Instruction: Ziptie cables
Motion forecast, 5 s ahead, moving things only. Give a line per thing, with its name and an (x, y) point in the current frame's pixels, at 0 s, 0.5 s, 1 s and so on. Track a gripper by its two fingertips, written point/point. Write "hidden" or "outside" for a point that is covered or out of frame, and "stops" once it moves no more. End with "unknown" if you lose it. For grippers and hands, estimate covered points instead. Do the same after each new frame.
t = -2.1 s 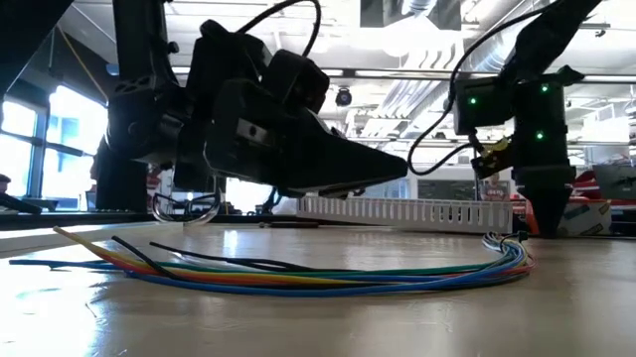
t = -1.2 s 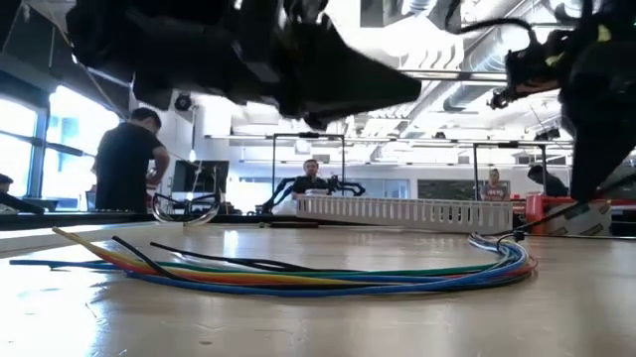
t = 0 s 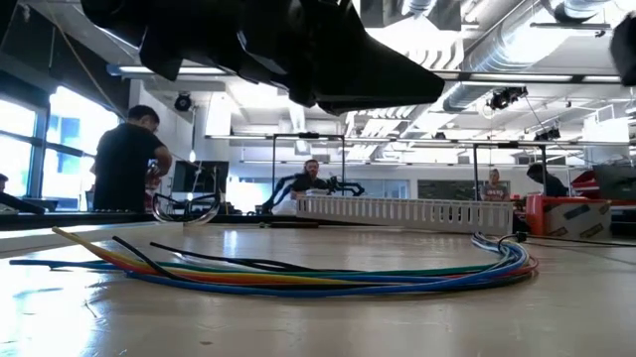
bundle of coloured wires: (323, 280) (323, 280) (323, 280) (323, 280) (323, 280) (323, 282) (338, 269) (363, 183) (354, 225) (345, 266) (340, 277)
black zip tie: (591, 242) (591, 242) (591, 242) (591, 242) (590, 250) (586, 272) (596, 270) (581, 280) (531, 282) (481, 285) (467, 285)
robot's left gripper: (441, 94)/(444, 90) (442, 89)/(445, 84) (385, 74)/(386, 72) (350, 112)/(346, 107) (308, 224)/(268, 226) (296, 319)/(255, 354) (303, 307)/(302, 308) (389, 162)/(389, 162) (387, 164)/(387, 164) (343, 205)/(329, 211) (294, 283)/(292, 285)

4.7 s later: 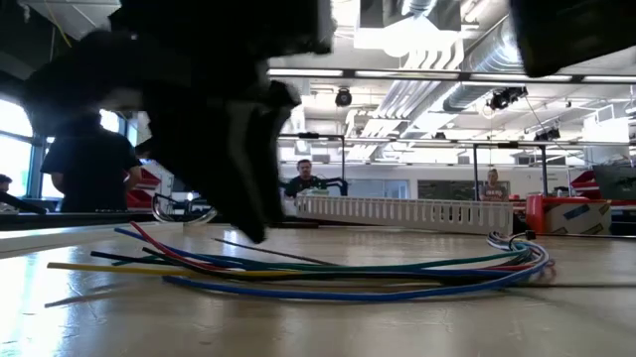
black zip tie: (467, 283) (467, 287) (467, 291) (467, 291) (467, 290) (469, 289) (472, 286) (476, 282) (477, 282) (494, 282) (521, 279)
robot's left gripper: (277, 226)/(263, 237) (354, 264)/(354, 264) (381, 257)/(381, 257) (360, 159)/(360, 159) (318, 117)/(318, 117) (306, 78)/(306, 78) (323, 78)/(323, 78) (454, 113)/(466, 114) (458, 139)/(476, 130) (437, 163)/(451, 156) (436, 151)/(450, 139)
robot's right gripper: outside outside outside outside outside/(501, 232) outside outside (595, 217)/(594, 217) outside/(582, 237) outside/(513, 351) (530, 315)/(529, 315)

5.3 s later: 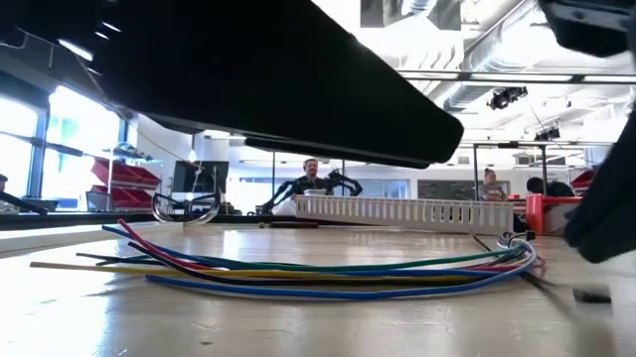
bundle of coloured wires: (333, 278) (333, 278) (333, 278) (333, 278) (333, 278) (334, 278) (339, 278) (350, 279) stops
black zip tie: (525, 273) (526, 275) (534, 275) (547, 273) (552, 273) (553, 272) (562, 267) (589, 261) stops
robot's left gripper: (441, 154)/(455, 145) (455, 157)/(473, 146) (454, 158)/(473, 144) (455, 157)/(474, 141) (521, 89)/(554, 60) (511, 109)/(541, 86) (515, 108)/(545, 83) (521, 102)/(552, 75) (511, 137)/(540, 120) stops
robot's right gripper: (584, 257)/(584, 257) outside outside/(573, 339) (633, 327)/(633, 327) outside outside/(603, 281) outside outside outside outside outside

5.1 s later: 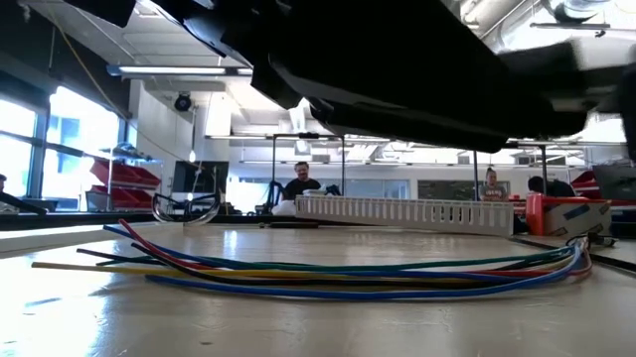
bundle of coloured wires: (352, 279) (355, 279) (358, 279) (358, 279) (358, 279) (358, 279) (358, 279) (353, 274) (343, 264) (383, 243) (383, 276)
black zip tie: (592, 258) (594, 255) (598, 252) (606, 254) (610, 256) (608, 251) (607, 250) (602, 243) (591, 226) (591, 220) (556, 261)
robot's left gripper: (511, 139)/(540, 123) (589, 106)/outside outside outside outside (619, 196)/(620, 196) (595, 225)/outside (555, 317)/(601, 333) (603, 198)/(604, 198) outside (522, 163)/(537, 154)

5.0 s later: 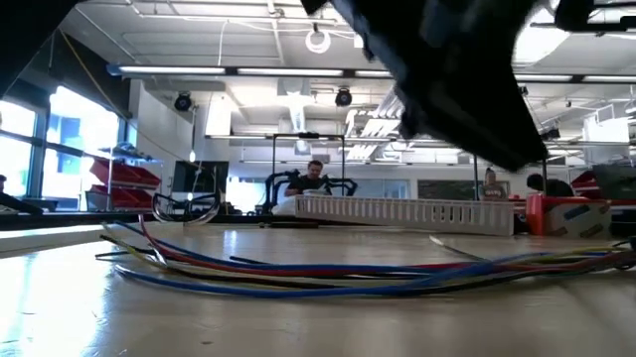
bundle of coloured wires: (383, 276) (383, 275) (383, 274) (380, 270) (376, 266) (370, 267) stops
black zip tie: (556, 261) (556, 262) (553, 264) (527, 257) (495, 247) (460, 230) (455, 213) (455, 208) (470, 206) (470, 204) (469, 201)
robot's left gripper: (522, 163)/(537, 154) (625, 97)/outside (522, 190)/(534, 194) (474, 263)/(474, 264) (345, 275)/(345, 275) (353, 226)/(353, 229) (337, 125)/(334, 128) (451, 66)/(462, 49) (464, 43)/(476, 28) (485, 22)/(496, 7) (495, 61)/(515, 40)

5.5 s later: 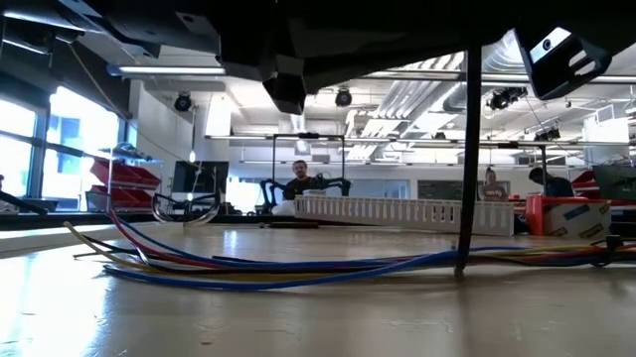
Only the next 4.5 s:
black zip tie: (469, 198) (473, 200) (475, 201) (473, 203) (473, 205) (474, 206) (476, 208) (479, 208) (500, 216) (532, 228)
robot's left gripper: outside (509, 33)/(509, 33) (503, 38)/(503, 38) (503, 39)/(503, 39) (496, 48)/(496, 48) (495, 52)/(495, 52) (497, 54)/(497, 53) (501, 51)/(501, 51) (501, 52)/(501, 52) (498, 63)/(498, 63)
robot's right gripper: outside outside/(475, 21) (490, 180)/(494, 183) (422, 232)/(435, 225) (431, 236)/(438, 256) (426, 232)/(429, 250) (405, 222)/(406, 239) (387, 208)/(391, 217) (410, 246)/(411, 257) (419, 224)/(410, 242)

